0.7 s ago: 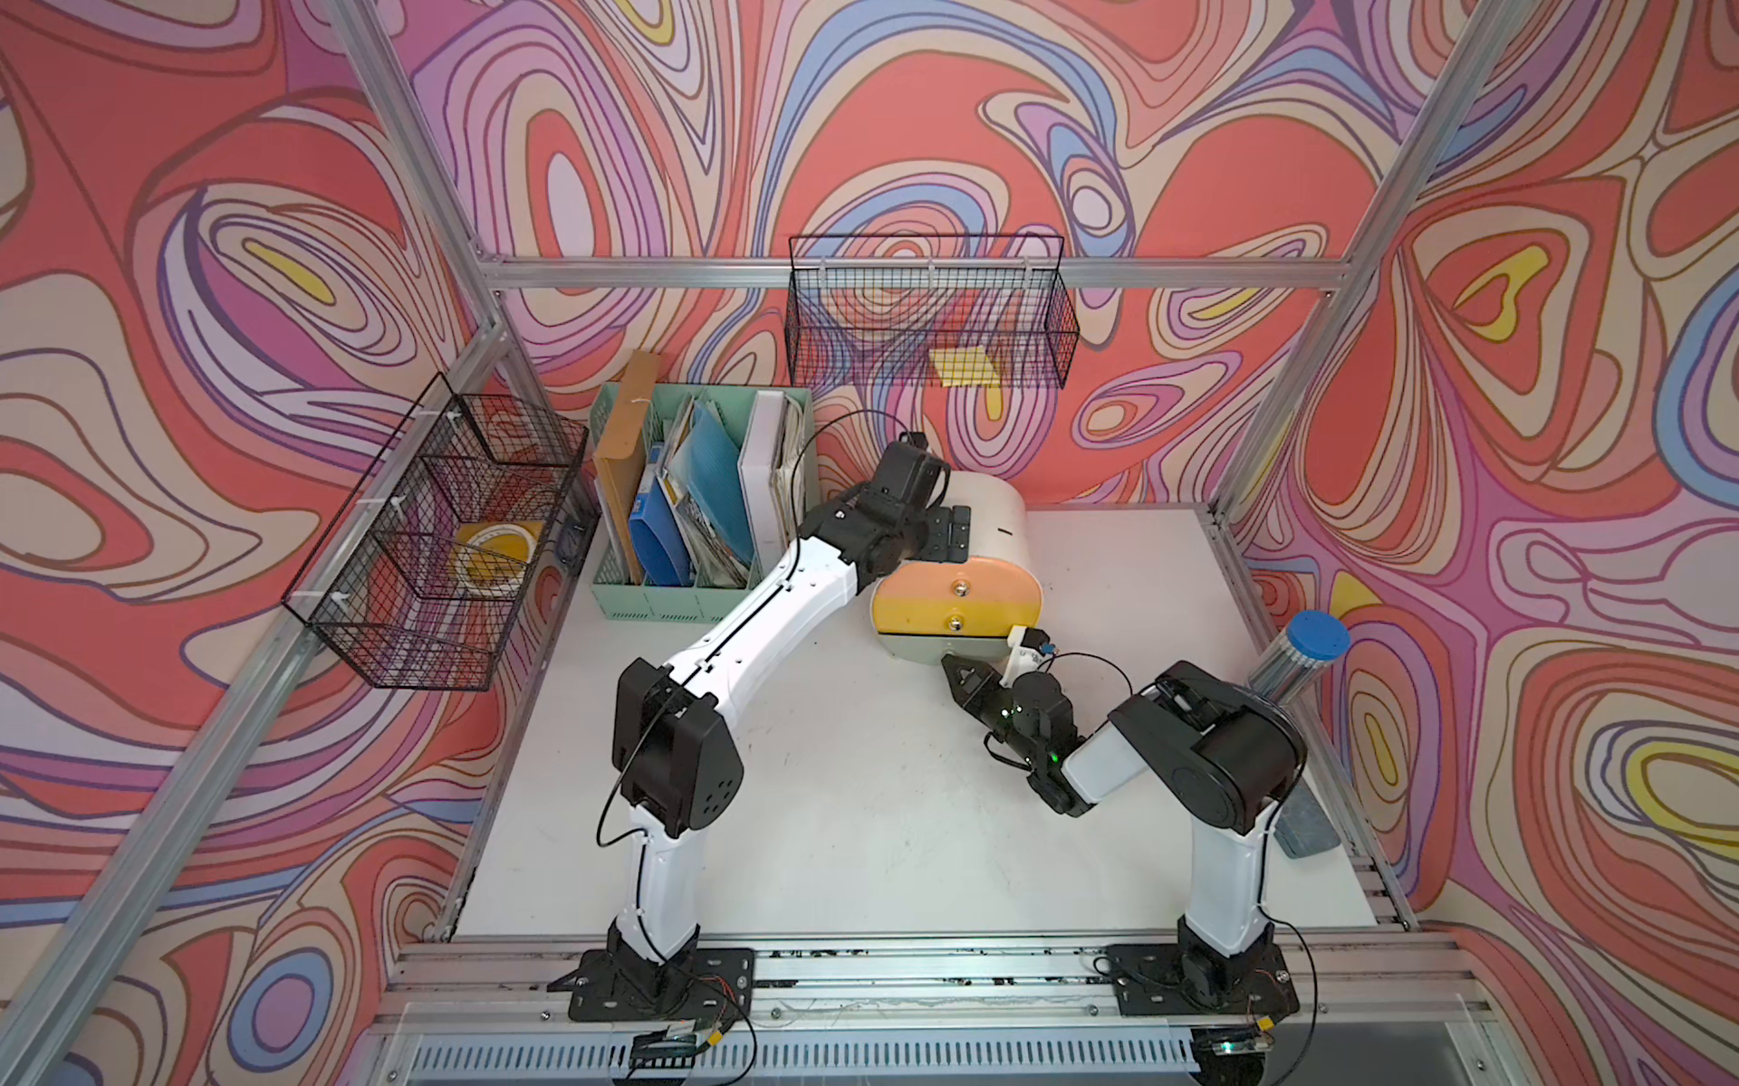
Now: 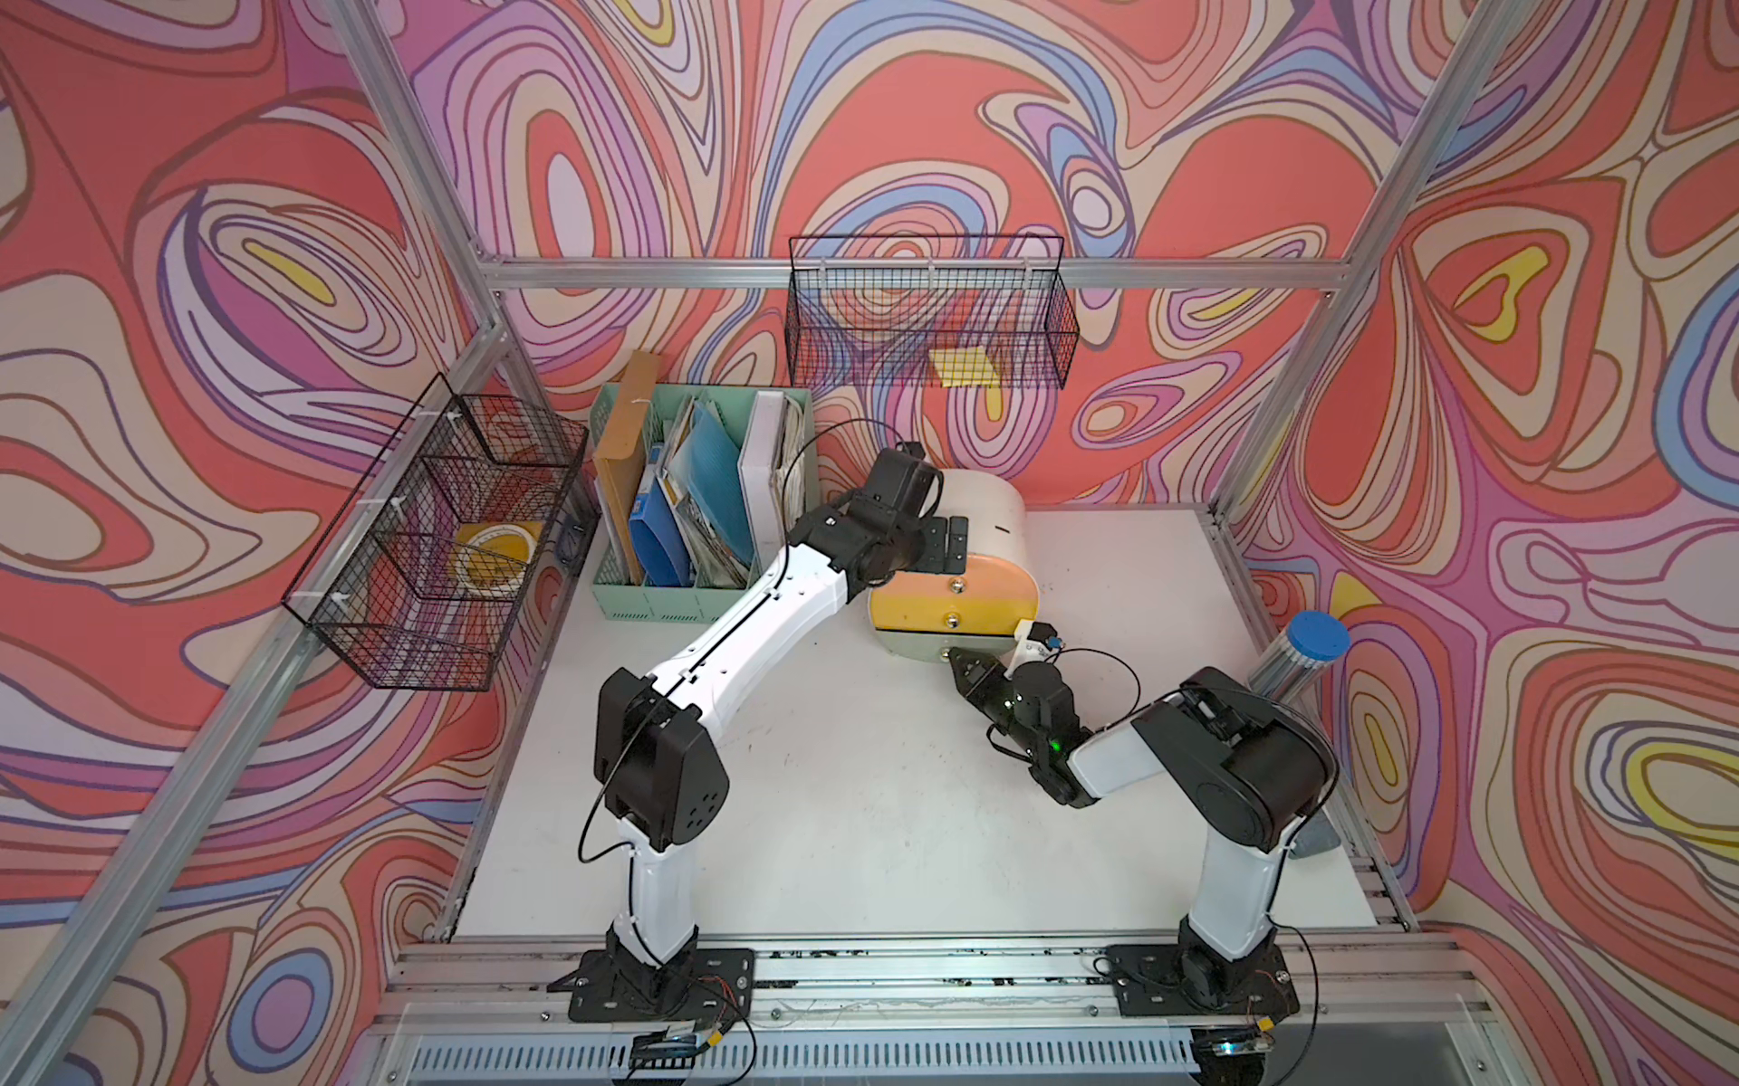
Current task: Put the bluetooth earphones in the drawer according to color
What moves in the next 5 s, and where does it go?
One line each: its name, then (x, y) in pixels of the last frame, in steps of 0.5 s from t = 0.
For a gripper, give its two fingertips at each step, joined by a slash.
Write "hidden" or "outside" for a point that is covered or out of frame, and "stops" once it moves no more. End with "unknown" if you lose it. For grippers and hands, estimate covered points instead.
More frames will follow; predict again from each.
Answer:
round white mini drawer cabinet: (954, 565) (954, 565) (954, 565) (958, 565) (959, 569) (958, 589) (957, 612) (956, 630) stops
robot's left gripper: (896, 539)/(963, 543) (875, 550)/(945, 555) (819, 547)/(883, 534) (846, 546)/(905, 531) (867, 549)/(919, 531) (873, 592)/(922, 573) (845, 614)/(903, 598) (864, 541)/(924, 526) stops
robot's right gripper: (953, 652)/(960, 659) (967, 654)/(975, 661) (1001, 582)/(1033, 595) (1029, 519)/(1066, 543) (1006, 520)/(1031, 542) (1006, 559)/(1027, 577) (1042, 583)/(1083, 600) (1053, 719)/(1065, 725) (1015, 732)/(1016, 732) (998, 712)/(999, 713) (981, 720)/(982, 721)

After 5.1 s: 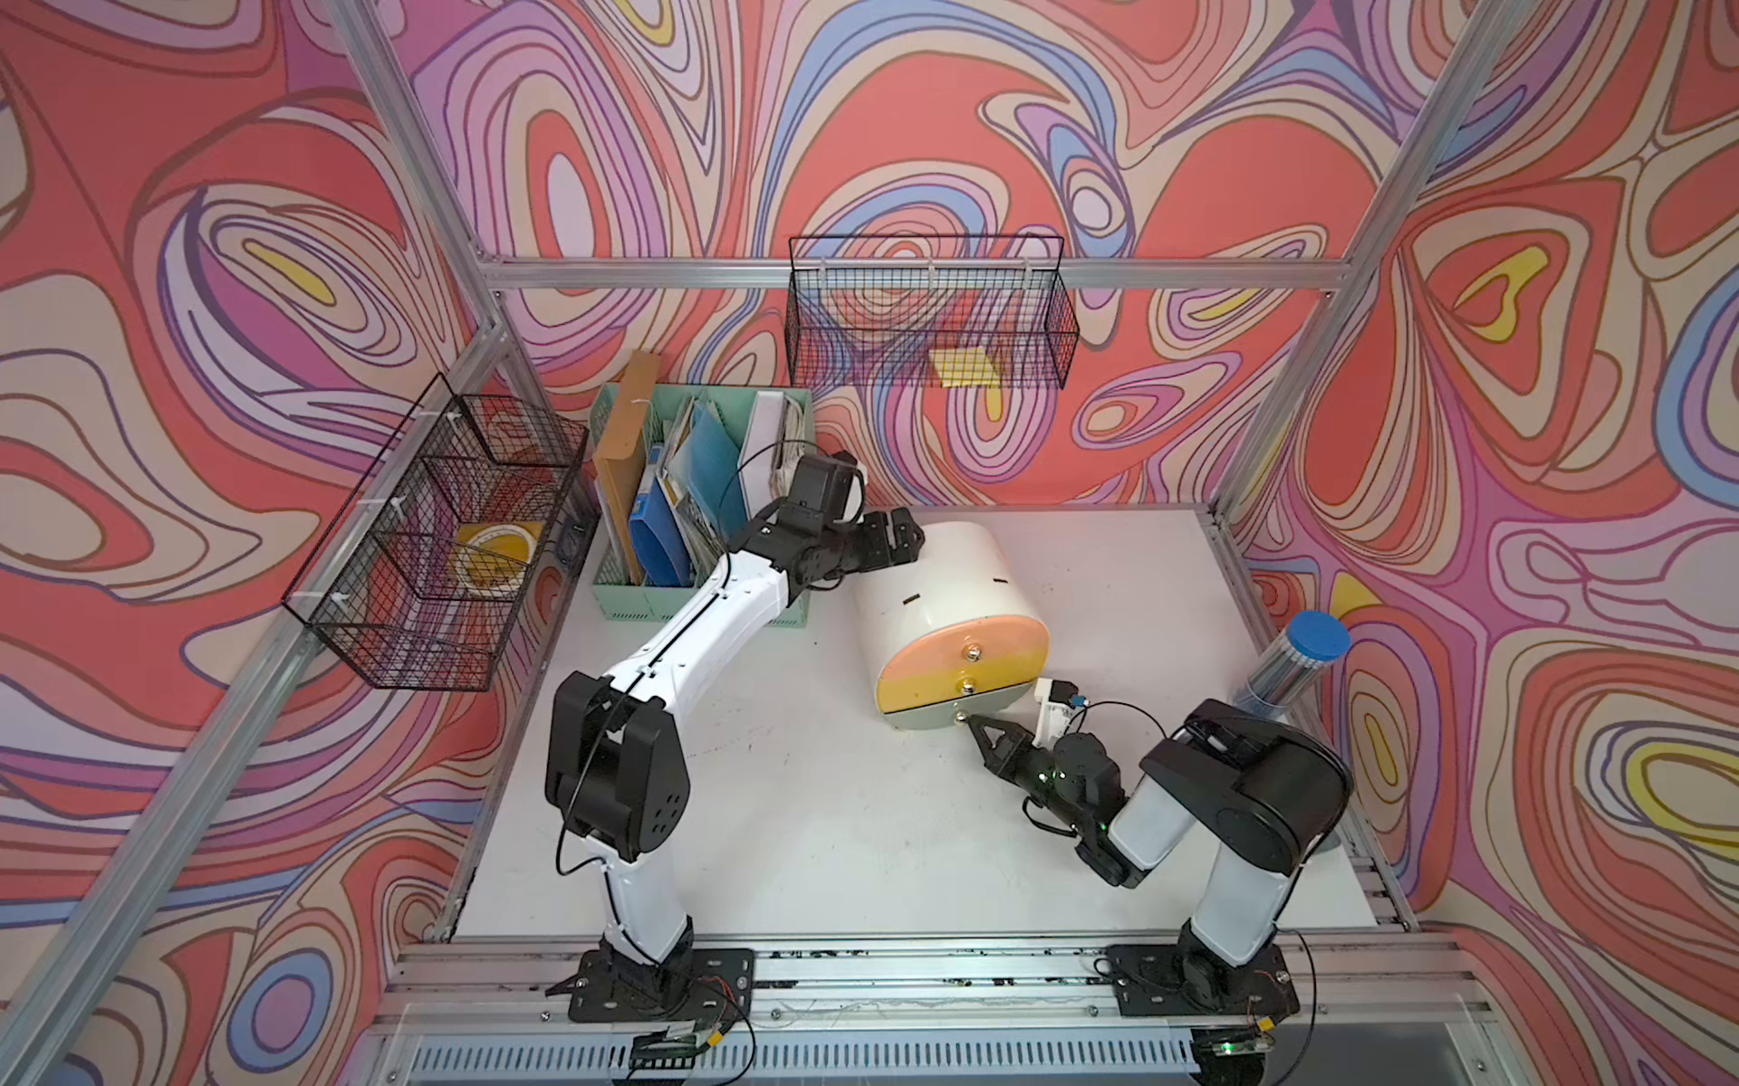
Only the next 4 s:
robot's left gripper: (868, 553)/(924, 539) (863, 550)/(920, 536) (831, 568)/(893, 554) (767, 646)/(833, 632) (716, 728)/(782, 712) (668, 691)/(741, 678) (644, 698)/(714, 687) (637, 675)/(705, 660) (652, 666)/(719, 658)
robot's right gripper: (972, 721)/(975, 722) (963, 714)/(968, 717) (969, 713)/(987, 720) (987, 713)/(1039, 720) (1011, 692)/(1079, 689) (1074, 648)/(1143, 656) (1125, 637)/(1194, 654) (1119, 635)/(1184, 649) (1112, 634)/(1177, 646)

